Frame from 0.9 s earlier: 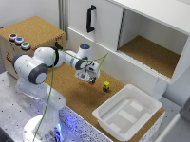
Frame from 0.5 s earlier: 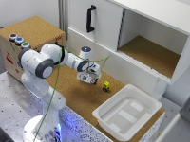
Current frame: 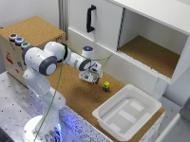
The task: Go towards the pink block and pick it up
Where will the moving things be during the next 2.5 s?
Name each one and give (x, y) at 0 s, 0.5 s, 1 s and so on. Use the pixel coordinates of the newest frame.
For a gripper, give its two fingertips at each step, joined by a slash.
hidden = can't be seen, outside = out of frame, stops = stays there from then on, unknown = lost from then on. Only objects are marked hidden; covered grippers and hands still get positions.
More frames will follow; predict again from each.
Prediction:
gripper: (96, 79)/(87, 76) (94, 78)/(89, 77) (94, 78)/(91, 77) (94, 70)/(91, 69) (90, 61)/(86, 60) (87, 65)/(84, 65)

